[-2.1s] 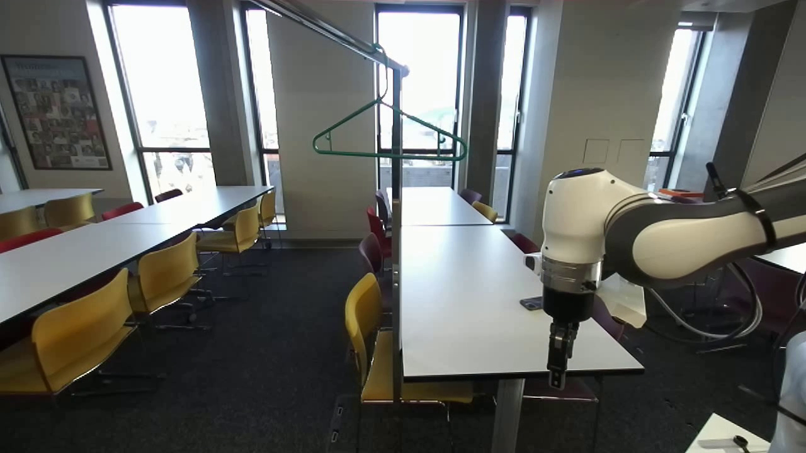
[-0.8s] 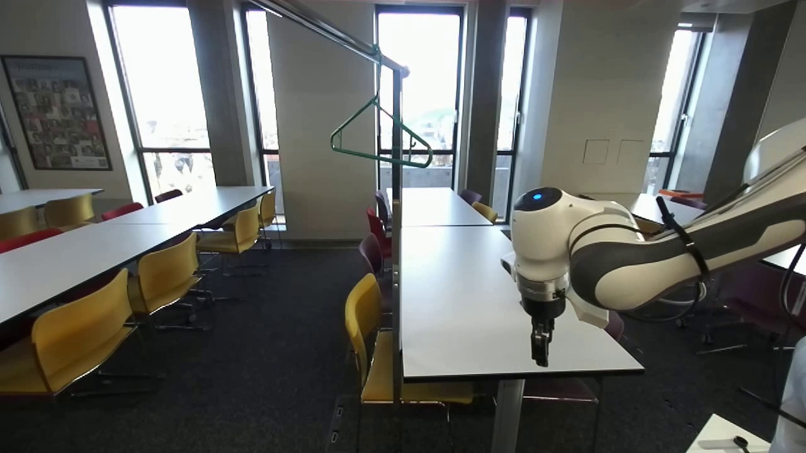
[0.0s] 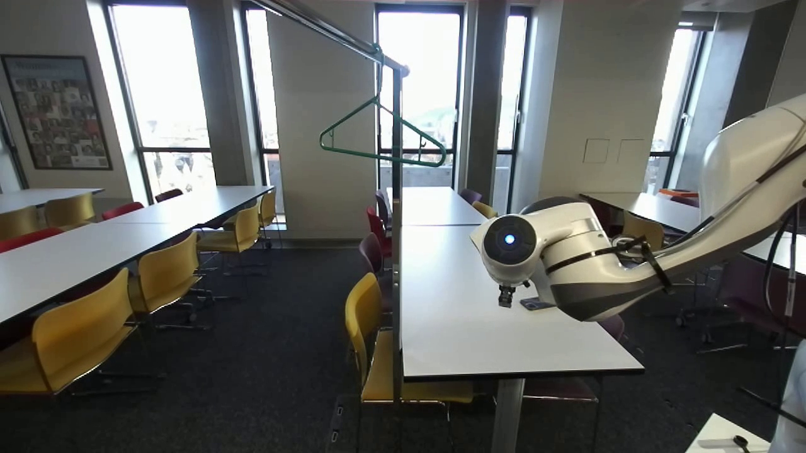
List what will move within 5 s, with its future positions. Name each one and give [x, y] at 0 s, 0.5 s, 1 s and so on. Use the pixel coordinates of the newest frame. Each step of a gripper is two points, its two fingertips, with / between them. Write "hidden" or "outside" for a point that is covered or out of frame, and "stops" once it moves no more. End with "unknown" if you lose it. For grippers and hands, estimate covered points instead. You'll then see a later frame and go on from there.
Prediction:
gripper: [511, 259]/[506, 295] [502, 246]/[496, 282] [499, 236]/[495, 271] [471, 193]/[472, 228] [427, 167]/[435, 200] [413, 161]/[422, 193] [411, 148]/[418, 181] [408, 144]/[414, 176] [410, 150]/[413, 167] [415, 152]/[416, 166] [412, 163]/[411, 171]

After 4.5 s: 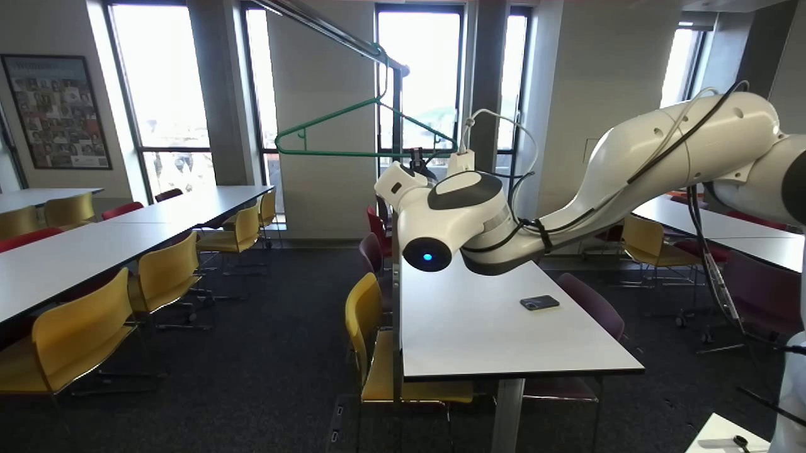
gripper: [415, 151]/[416, 167] [413, 162]/[413, 169] [401, 159]/[396, 187] [404, 144]/[395, 181] [410, 138]/[402, 174] [412, 146]/[407, 165] [409, 153]/[408, 157] [412, 144]/[406, 167] [409, 153]/[409, 157] [409, 153]/[408, 157] [410, 146]/[406, 165]

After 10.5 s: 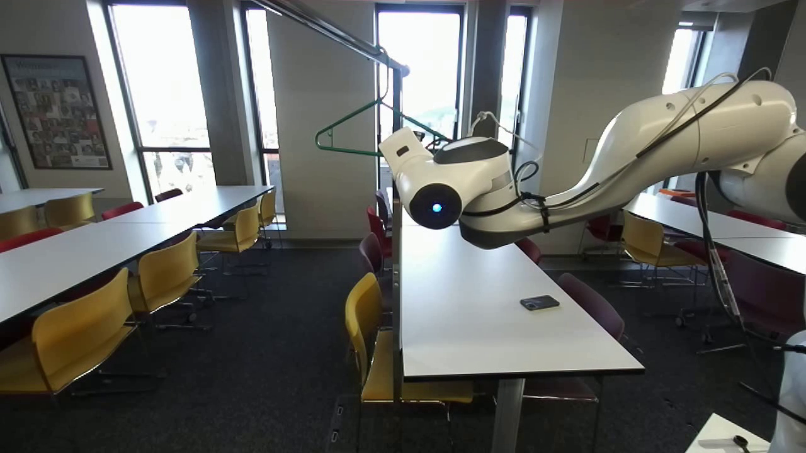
gripper: [406, 145]/[403, 161] [409, 137]/[401, 172] [409, 136]/[401, 172] [411, 137]/[402, 173] [405, 144]/[398, 180] [398, 147]/[391, 184] [398, 146]/[390, 183] [398, 150]/[392, 175] [396, 156]/[395, 161] [396, 157]/[395, 160] [391, 146]/[390, 150]

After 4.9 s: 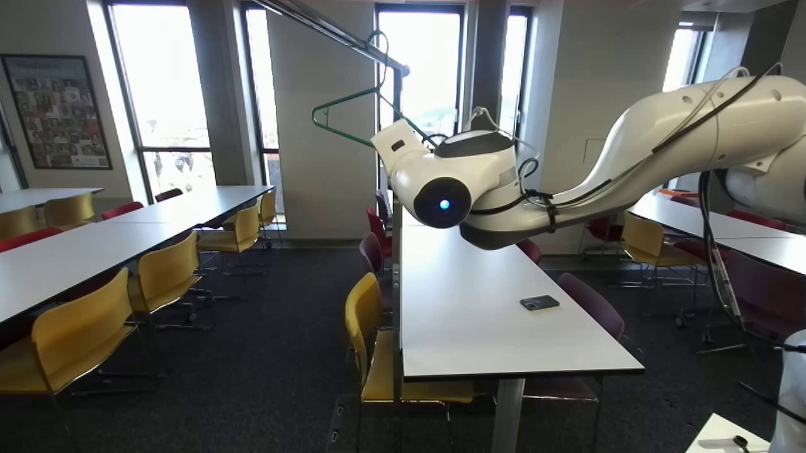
green clothes hanger: [377, 111] [384, 106] [397, 123] [427, 175] [451, 237] [482, 256] [517, 260] [541, 256] [520, 235] [507, 248] [505, 270]
gripper: [391, 150]/[390, 154] [395, 131]/[394, 136] [413, 163]/[412, 167] [445, 207]/[444, 211] [472, 273]/[471, 278] [499, 321]/[499, 325] [527, 310]/[526, 314] [535, 282]/[533, 285] [505, 255]/[503, 257] [487, 266]/[484, 268] [479, 288]/[476, 289]

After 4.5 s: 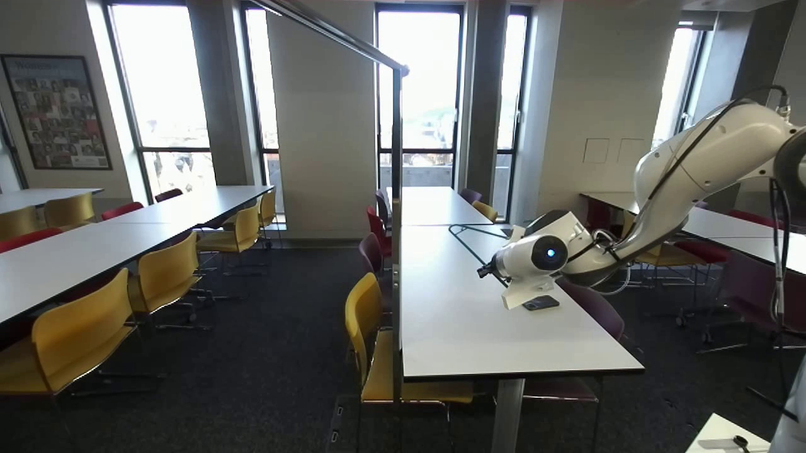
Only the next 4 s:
green clothes hanger: [506, 249] [505, 271] [505, 294] [504, 316] [508, 333] stops
gripper: [487, 268]/[484, 270] [478, 289]/[475, 290] [479, 312]/[476, 313] [484, 330]/[482, 332] [490, 354]/[487, 355] [496, 353]/[493, 354] [497, 335]/[483, 343] [504, 358]/[488, 381] [479, 362]/[471, 391]

